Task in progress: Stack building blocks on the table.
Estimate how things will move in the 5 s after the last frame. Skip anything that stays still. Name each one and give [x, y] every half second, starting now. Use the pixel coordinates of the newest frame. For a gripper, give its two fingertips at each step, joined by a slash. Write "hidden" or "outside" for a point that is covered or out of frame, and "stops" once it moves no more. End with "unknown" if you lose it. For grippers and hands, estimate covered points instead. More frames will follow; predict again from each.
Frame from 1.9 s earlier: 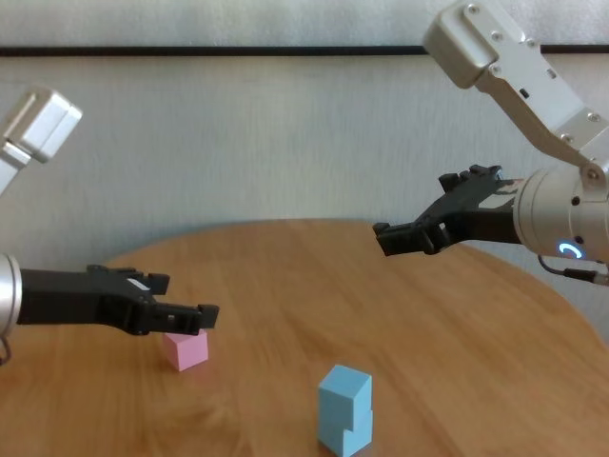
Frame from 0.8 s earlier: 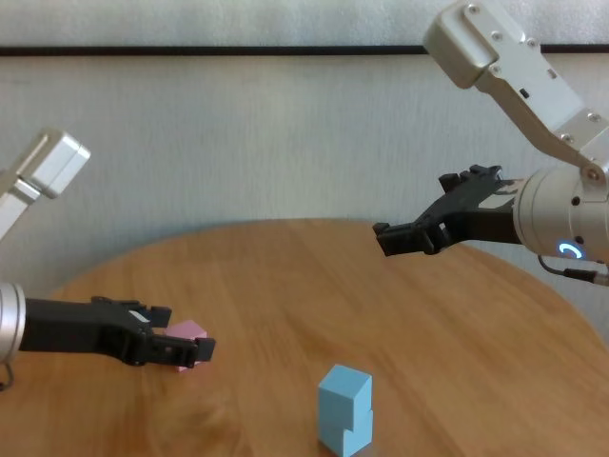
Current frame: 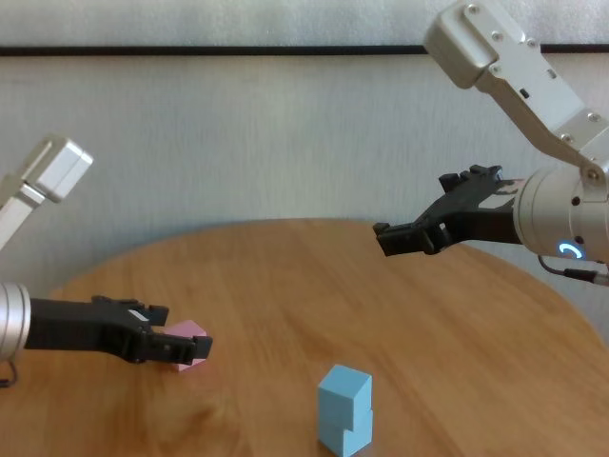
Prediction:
pink cube block: [186, 346] [186, 346] [186, 346] [186, 346] [186, 346] [186, 346] [187, 335] [218, 295] [256, 249] [320, 270] [342, 311]
robot's left gripper: [171, 306]/[211, 334] [171, 308]/[210, 336] [172, 309]/[211, 336] [172, 311]/[211, 337] [174, 312]/[210, 335] [180, 315]/[203, 330] [186, 300]/[203, 312] [210, 251]/[225, 264] [267, 219]/[281, 234] [327, 237]/[341, 255] [354, 279]/[366, 300]

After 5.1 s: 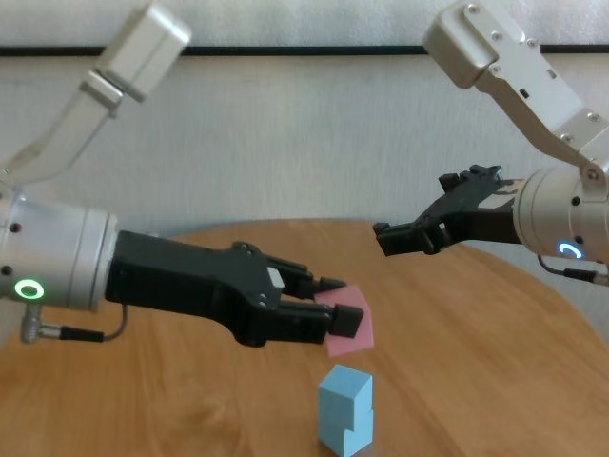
pink cube block: [344, 320] [348, 344] [347, 348] [346, 353] [345, 358] [338, 357] [341, 355] [341, 359] stops
robot's left gripper: [355, 285]/[368, 307] [358, 307]/[369, 330] [358, 319]/[368, 342] [358, 324]/[369, 347] [354, 322]/[364, 345] [349, 321]/[360, 343] [349, 320]/[360, 343] [348, 314]/[364, 349] [341, 300]/[364, 350] [307, 246]/[335, 296] [230, 189]/[273, 225]

